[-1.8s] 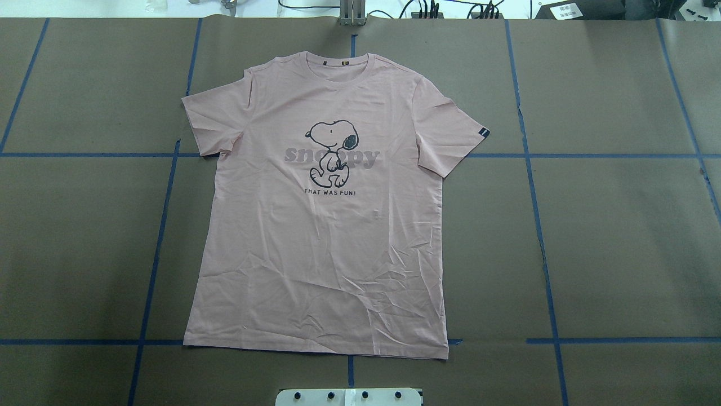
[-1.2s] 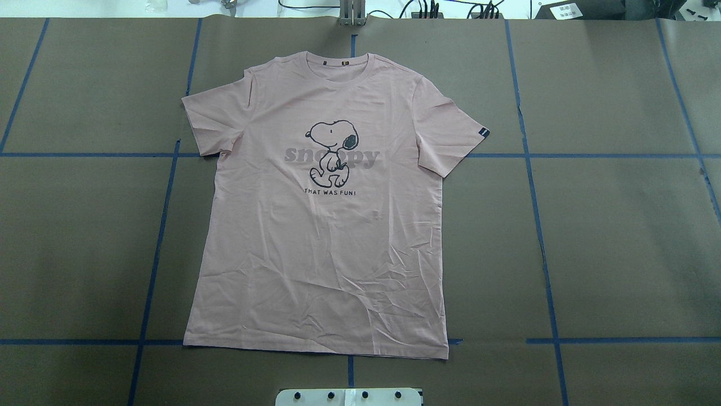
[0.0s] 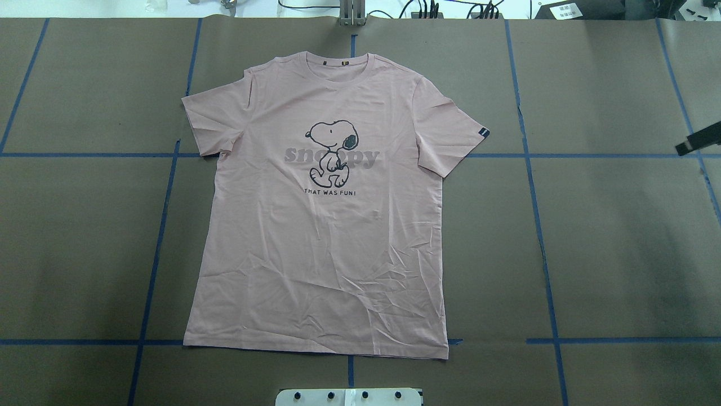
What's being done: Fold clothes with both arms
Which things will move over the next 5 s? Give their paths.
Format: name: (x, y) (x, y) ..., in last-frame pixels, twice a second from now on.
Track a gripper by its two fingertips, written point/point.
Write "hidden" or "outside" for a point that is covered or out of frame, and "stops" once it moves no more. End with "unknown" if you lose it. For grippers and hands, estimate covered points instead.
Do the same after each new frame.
robot's left gripper: outside outside outside outside outside outside outside outside outside outside (108, 95)/(147, 90)
robot's right gripper: (664, 147)/(699, 138) (533, 120)/(570, 123) (475, 124)/(510, 135) (468, 128)/(497, 138) (471, 128)/(490, 135) (472, 130)/(476, 132) (457, 121)/(458, 122) (410, 115)/(411, 115) (379, 112)/(394, 119) (365, 102)/(401, 119) (435, 108)/(471, 130)

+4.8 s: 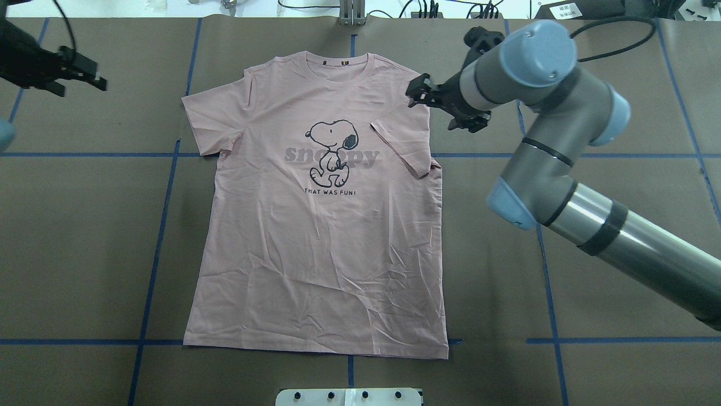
robot's left gripper: (68, 94)/(107, 89) (148, 91)/(184, 88) (164, 100)/(193, 99) (175, 102)/(200, 102) (190, 101)/(192, 101) (210, 88)/(211, 88) (267, 96)/(267, 96) (275, 89)/(276, 89) (257, 97)/(280, 92) (236, 121)/(266, 115) (232, 126)/(262, 119)
robot's right gripper: (413, 106)/(449, 126) (451, 111)/(488, 132) (456, 111)/(493, 132) (457, 110)/(494, 132) (459, 112)/(495, 133) (459, 112)/(496, 133) (459, 112)/(495, 133) (454, 115)/(490, 136) (423, 133)/(460, 154) (389, 235)/(433, 251) (401, 316)/(439, 342)

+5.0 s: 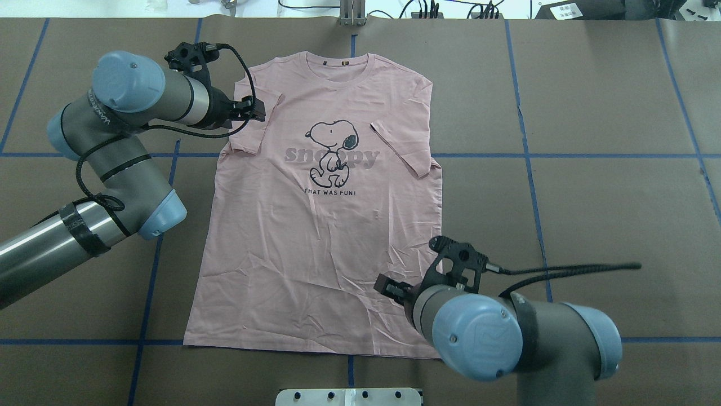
robot's left gripper: (232, 125)/(262, 119) (232, 126)/(263, 119) (233, 127)/(264, 119) (234, 126)/(264, 119) (233, 127)/(264, 119) (228, 131)/(259, 121) (178, 215)/(209, 203) (169, 302)/(197, 289) (178, 323)/(202, 312) (180, 336)/(203, 326) (192, 337)/(195, 336)
robot's right gripper: (399, 313)/(437, 338) (425, 338)/(448, 358) (428, 343)/(451, 361) (431, 344)/(451, 361) (438, 349)/(446, 356) (436, 349)/(437, 349) stops

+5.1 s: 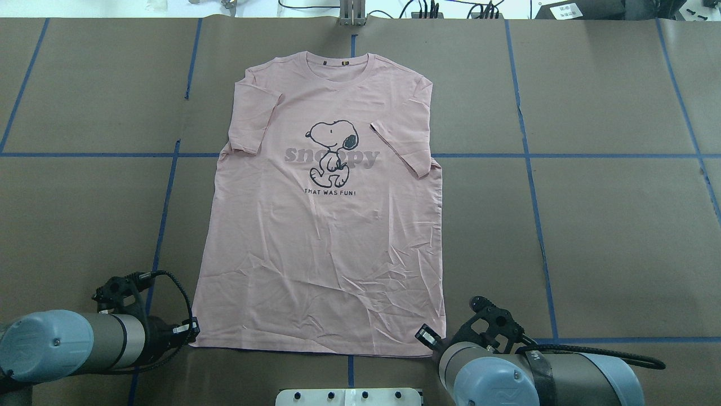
pink Snoopy T-shirt: (326, 211) (332, 215) (338, 220) (340, 205) (340, 174) (336, 154) (336, 150) (336, 146) stops
robot's left gripper: (193, 338)/(194, 338) (206, 360)/(207, 360) (222, 373)/(222, 372) (251, 280)/(251, 280) (240, 170)/(241, 170) (224, 112)/(225, 112) (224, 92)/(224, 92) (225, 91)/(226, 90) (228, 91)/(229, 91) (223, 94)/(227, 92) (212, 103)/(219, 100)
robot's right gripper: (440, 346)/(440, 346) (460, 350)/(461, 351) (485, 358)/(486, 359) (456, 273)/(456, 273) (442, 174)/(443, 174) (440, 114)/(441, 114) (443, 90)/(444, 90) (440, 86)/(440, 86) (443, 91)/(444, 91) (433, 87)/(442, 91) (421, 84)/(435, 91)

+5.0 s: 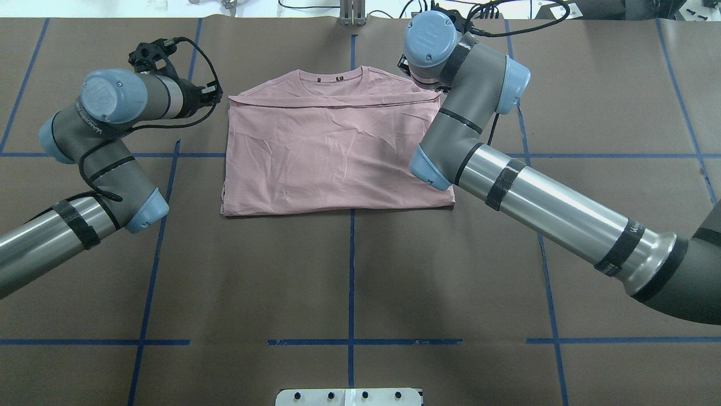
pink Snoopy T-shirt: (336, 144) (336, 144) (336, 144) (336, 144) (340, 150) (370, 190) (401, 230) (424, 277) (424, 286) stops
robot's left gripper: (212, 103)/(219, 100) (213, 108)/(225, 103) (222, 106)/(233, 100) (224, 105)/(235, 99) (226, 103)/(237, 97) (227, 101)/(238, 95) (233, 99)/(245, 92) (245, 104)/(260, 95) (253, 116)/(273, 98) (246, 204)/(276, 176) (281, 253)/(312, 230)
robot's right gripper: (422, 84)/(436, 90) (418, 147)/(440, 163) (438, 194)/(459, 212) (439, 187)/(459, 205) (439, 184)/(456, 199) (448, 192)/(449, 193) (482, 268)/(483, 269) (502, 392)/(509, 396) (468, 350)/(506, 373) (456, 212)/(492, 246) (463, 159)/(499, 190)

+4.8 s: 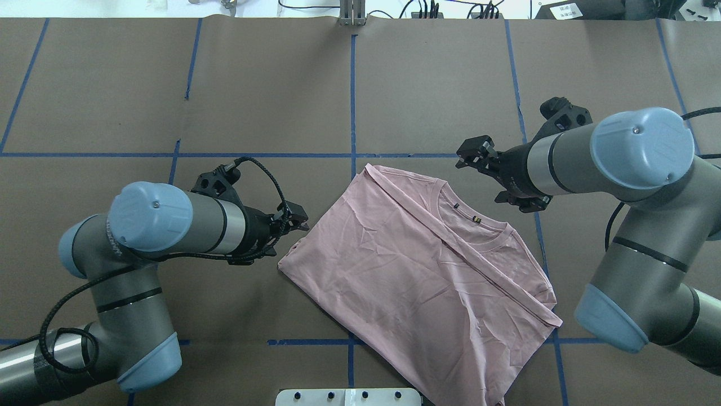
pink Snoopy T-shirt: (424, 286) (424, 286) (424, 286) (424, 286) (424, 286) (424, 286) (424, 286) (425, 286) (405, 267) (370, 233) (341, 199)
robot's left gripper: (275, 248)/(305, 224) (283, 254)/(314, 231) (273, 266)/(305, 244) (272, 274)/(299, 256) (275, 270)/(300, 254) (277, 269)/(301, 253) (280, 267)/(299, 255) (288, 263)/(292, 260) (278, 226)/(279, 225) (274, 123)/(275, 123) (256, 58)/(263, 55)
robot's right gripper: (460, 166)/(496, 198) (463, 154)/(499, 185) (462, 153)/(498, 184) (461, 153)/(498, 184) (462, 153)/(498, 184) (461, 154)/(497, 185) (457, 153)/(494, 183) (455, 153)/(491, 184) (452, 152)/(488, 183) (452, 153)/(488, 183) (440, 159)/(477, 189)

